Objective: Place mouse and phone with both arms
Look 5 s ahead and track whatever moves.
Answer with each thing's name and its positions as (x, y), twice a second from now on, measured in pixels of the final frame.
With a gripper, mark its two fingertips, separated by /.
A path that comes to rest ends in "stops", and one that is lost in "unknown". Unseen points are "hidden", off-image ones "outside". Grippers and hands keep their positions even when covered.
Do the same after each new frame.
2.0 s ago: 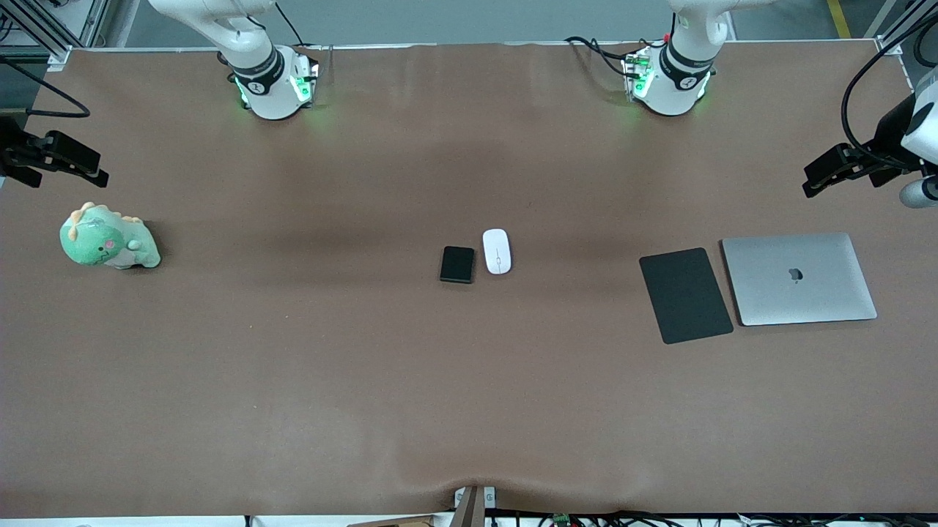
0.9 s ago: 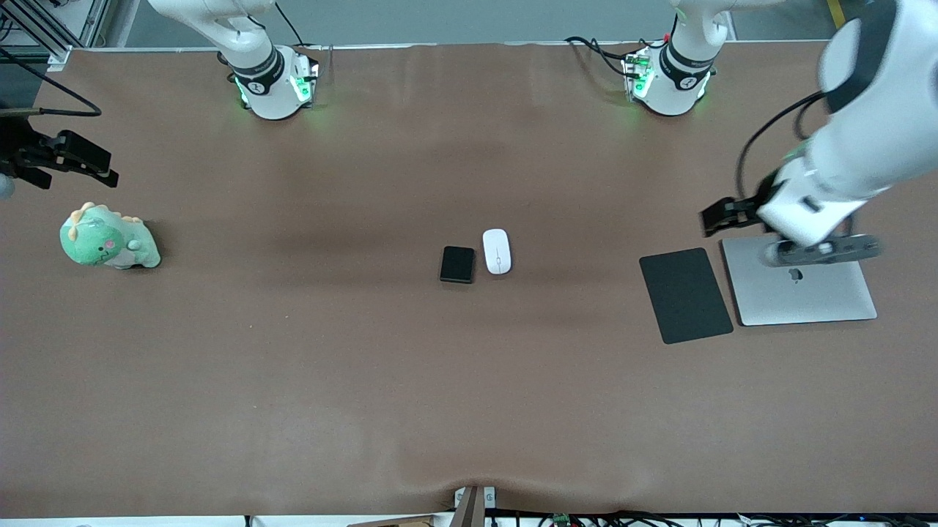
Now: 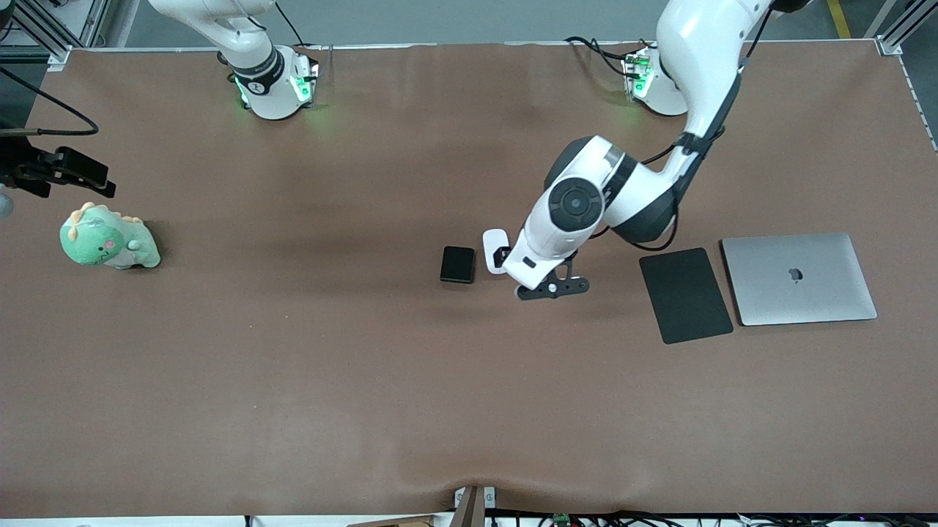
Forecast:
white computer mouse: (497, 252) hidden hidden hidden hidden (639, 280) (678, 280) (690, 286) stops
robot's left gripper: (507, 265)/(548, 259) (485, 262)/(523, 254) (480, 256)/(515, 248) (485, 252)/(508, 247) (510, 266)/(535, 260) (622, 286)/(649, 279) (669, 283)/(696, 280) (681, 286)/(706, 285) (677, 288)/(702, 288) (682, 299)/(724, 300) (750, 276)/(808, 275)
robot's right gripper: (52, 192)/(112, 192) (74, 193)/(134, 190) (118, 216)/(175, 211) (161, 219)/(215, 217) (220, 244)/(269, 246) (349, 242)/(394, 245) (413, 277)/(453, 278) (433, 276)/(471, 277) stops

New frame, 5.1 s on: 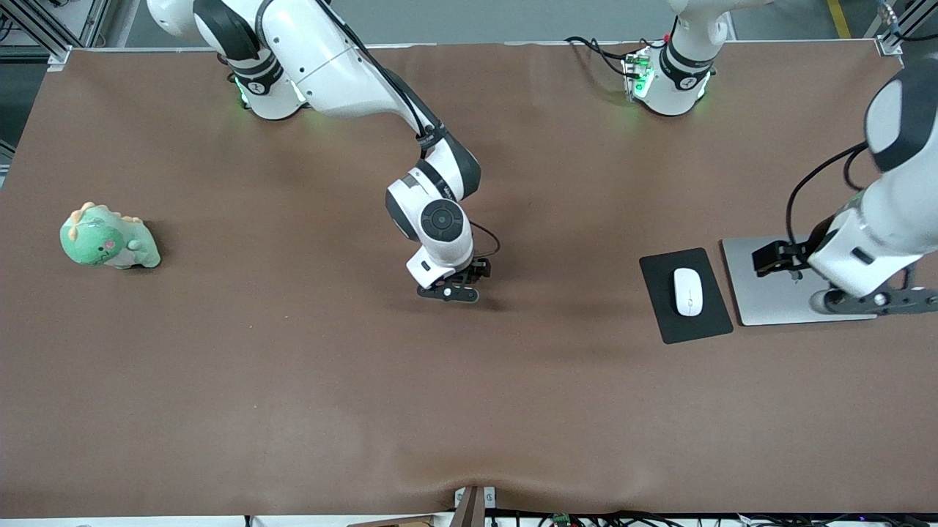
small black phone: (457, 265) (457, 265) (443, 278) (285, 293) (162, 292) (172, 283) (187, 272) (194, 268) stops
robot's left gripper: (760, 272)/(820, 270) (785, 216)/(853, 215) (768, 189)/(834, 186) (773, 188)/(838, 185) (769, 195)/(834, 192) (770, 197)/(834, 194) (772, 197)/(836, 195) (779, 198)/(844, 194) stops
robot's right gripper: (439, 273)/(476, 276) (440, 273)/(474, 276) (422, 283)/(453, 288) (258, 304)/(295, 310) (139, 304)/(173, 307) (153, 293)/(184, 296) (172, 278)/(201, 280) (173, 274)/(206, 277) (156, 275)/(194, 277) (93, 266)/(142, 263) (24, 219)/(83, 214)

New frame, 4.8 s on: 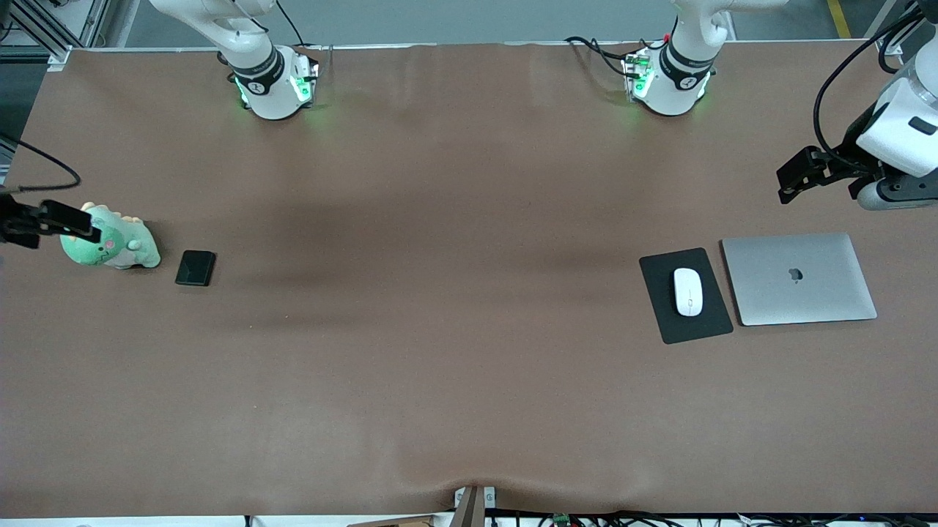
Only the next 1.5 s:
robot's right gripper: (41, 243)/(98, 238) (31, 184)/(90, 181) (52, 168)/(110, 167) (45, 167)/(103, 168)

